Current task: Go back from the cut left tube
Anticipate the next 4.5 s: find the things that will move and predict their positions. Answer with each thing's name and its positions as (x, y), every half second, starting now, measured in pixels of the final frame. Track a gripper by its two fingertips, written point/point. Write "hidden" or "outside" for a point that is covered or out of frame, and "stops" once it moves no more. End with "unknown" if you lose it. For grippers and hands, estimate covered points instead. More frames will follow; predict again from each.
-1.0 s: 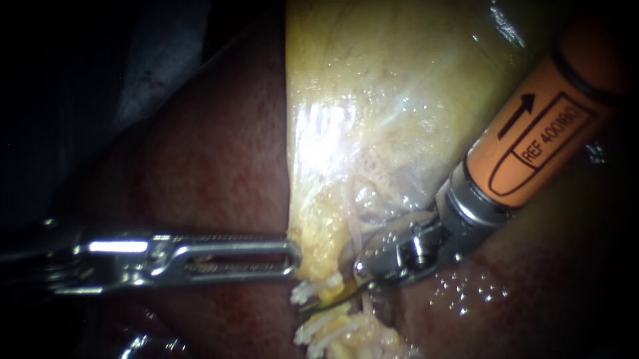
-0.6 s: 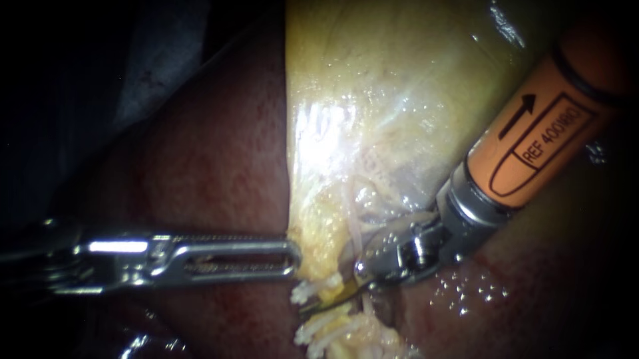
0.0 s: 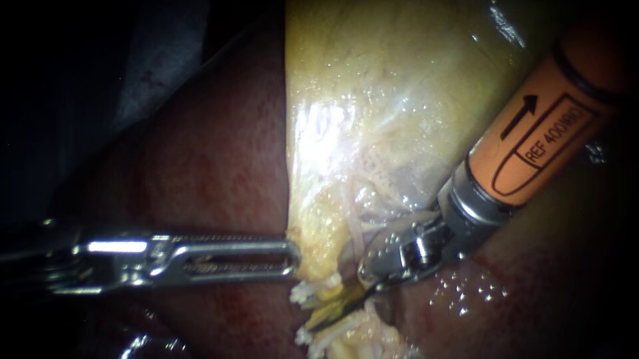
yellow gallbladder with clipped duct: (409, 125) (409, 125) (409, 125) (409, 125) (409, 125) (409, 125) (413, 122) (418, 118) (424, 114) (430, 110)
left gripper (forceps): (299, 251)/(297, 262) (299, 251)/(297, 262) (297, 250)/(295, 261) (295, 250)/(293, 261) (295, 249)/(293, 260) (295, 249)/(293, 260) (301, 245)/(299, 256) (310, 233)/(309, 244) (320, 218)/(319, 230) (329, 203)/(329, 215)
right gripper (curved scissors): (308, 331)/(303, 303) (315, 340)/(303, 298) (321, 341)/(306, 294) (375, 323)/(354, 273) (448, 269)/(421, 213) (490, 232)/(463, 173) (495, 226)/(466, 162) stops

